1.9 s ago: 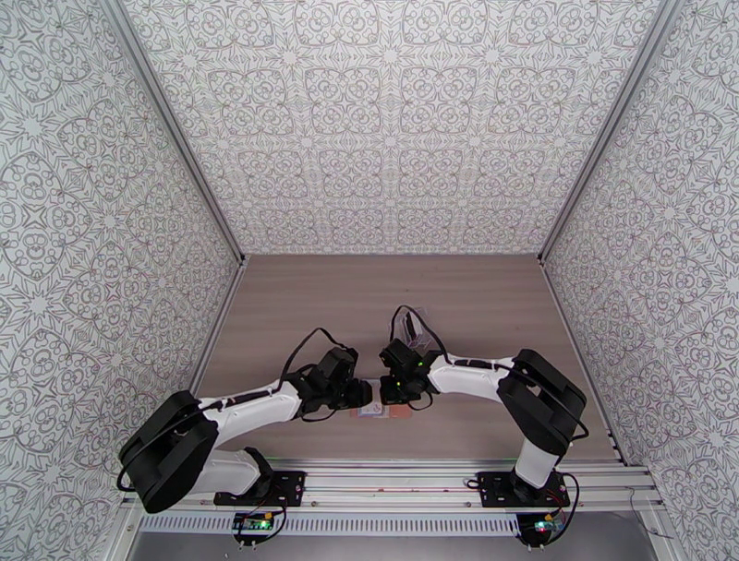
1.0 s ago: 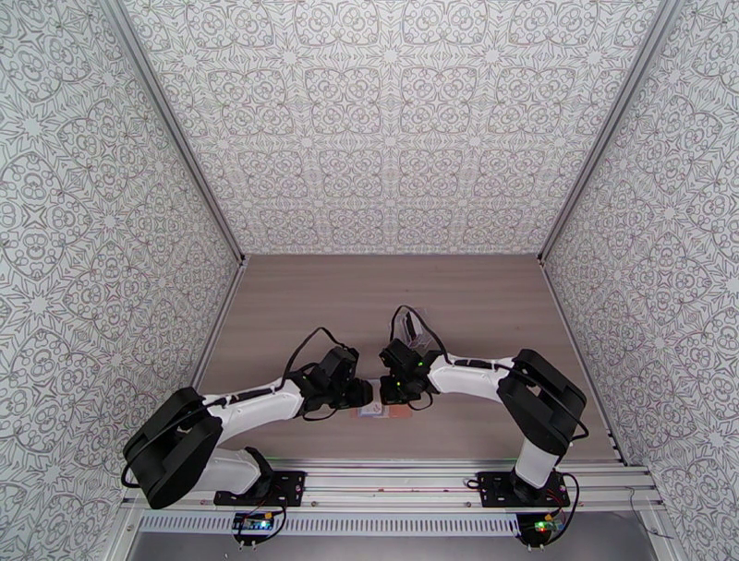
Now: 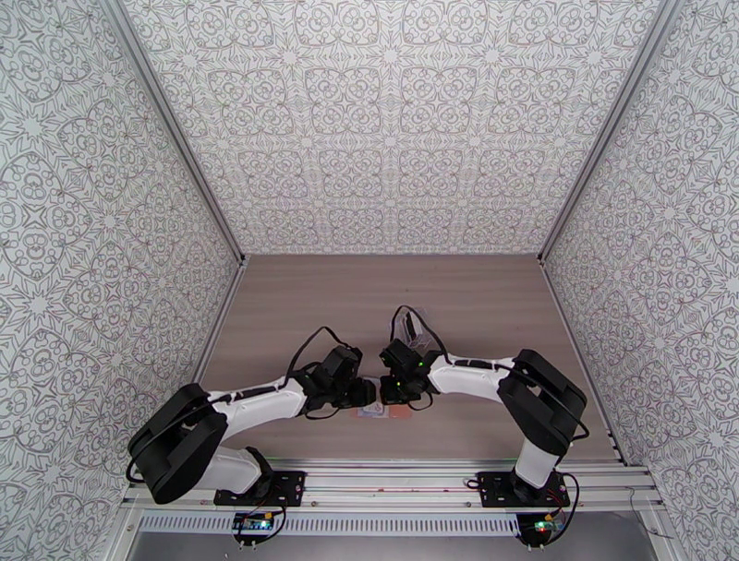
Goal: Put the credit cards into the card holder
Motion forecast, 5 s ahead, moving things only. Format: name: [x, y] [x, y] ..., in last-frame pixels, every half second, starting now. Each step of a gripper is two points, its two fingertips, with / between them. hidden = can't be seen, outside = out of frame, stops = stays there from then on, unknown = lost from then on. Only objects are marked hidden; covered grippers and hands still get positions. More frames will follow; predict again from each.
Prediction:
white patterned credit card: [372, 398] [379, 398] [383, 398] [388, 398] [396, 397] stops
left gripper: [372, 395]/[363, 398] [376, 393]/[366, 397] [379, 392]/[369, 395] [385, 390]/[376, 394] [395, 391]/[387, 395] [389, 386]/[381, 389] [366, 386]/[360, 390] [366, 387]/[360, 392] [366, 389]/[360, 394] stops
right gripper: [385, 395]/[387, 397] [386, 395]/[388, 397] [389, 393]/[391, 396] [396, 392]/[398, 394] [405, 389]/[408, 391] [409, 384]/[411, 387] [410, 332]/[415, 335] [409, 330]/[415, 331] [408, 327]/[415, 327] stops

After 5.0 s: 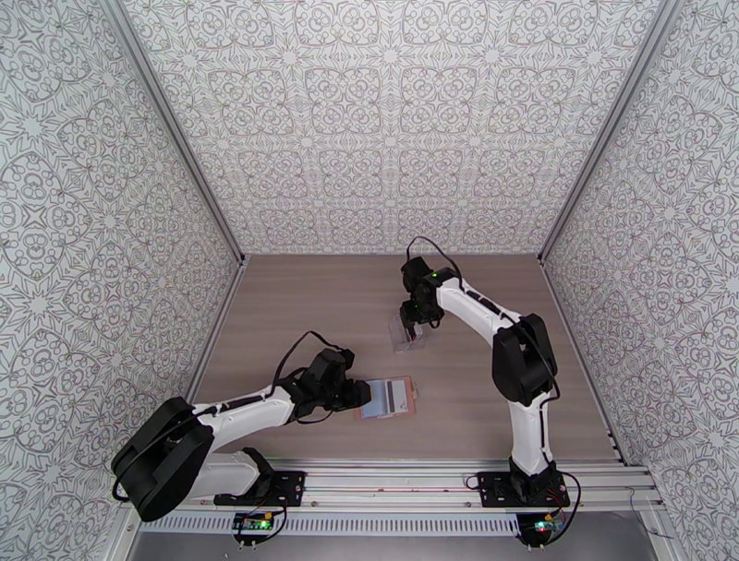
black credit card: [411, 327] [411, 327] [411, 327] [414, 327] [417, 327] [420, 327] [423, 327] [425, 326] [424, 323] [414, 327] [399, 343]
left gripper: [368, 395]/[363, 398] [368, 395]/[364, 398] [368, 395]/[364, 398] [368, 395]/[364, 398] [368, 395]/[364, 398] [368, 395]/[364, 398] [368, 395]/[364, 398] [368, 394]/[364, 398] [369, 389]/[364, 393] [371, 377]/[368, 382] [375, 366]/[373, 372]
right gripper: [408, 325]/[416, 324] [408, 327]/[415, 325] [409, 324]/[413, 324] [412, 324]/[415, 324] [415, 323]/[418, 323] [418, 323]/[421, 323] [421, 323]/[423, 323] [423, 321]/[425, 321] [422, 317]/[425, 317] [416, 322]/[418, 323] [406, 339]/[406, 341]

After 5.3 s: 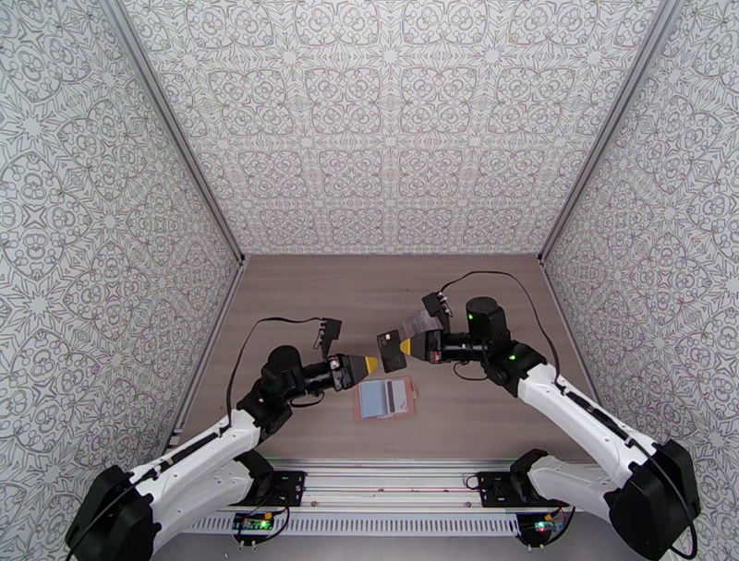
black credit card: [391, 351] [387, 353] [385, 353] [386, 359] [387, 362] [388, 371] [390, 380] [393, 387] stops
left gripper: [378, 362]/[375, 368] [381, 361]/[379, 366] [382, 361]/[382, 363] [382, 366]/[382, 368] [382, 368]/[382, 371] [370, 376]/[369, 379] [364, 386]/[362, 389] [368, 396]/[367, 398] stops
right gripper: [400, 346]/[400, 349] [395, 348]/[395, 350] [394, 349]/[394, 351] [393, 356]/[393, 359] [394, 360]/[394, 362] [394, 368]/[395, 371] [396, 377]/[397, 379] [397, 383]/[398, 385] stops

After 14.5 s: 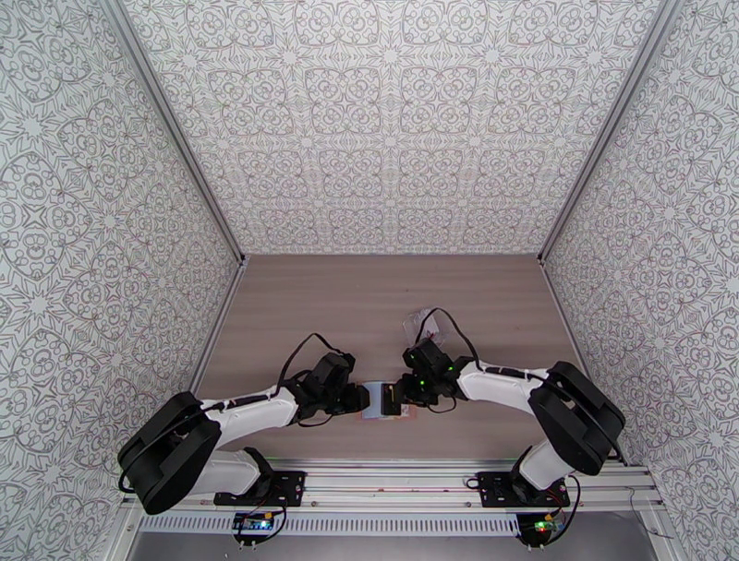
black credit card: [391, 399] [388, 399] [385, 399] [381, 398] [376, 398] stops
right gripper: [396, 394]/[401, 397] [394, 394]/[398, 396] [392, 394]/[395, 396] [388, 393]/[391, 395] [384, 392]/[387, 395] stops

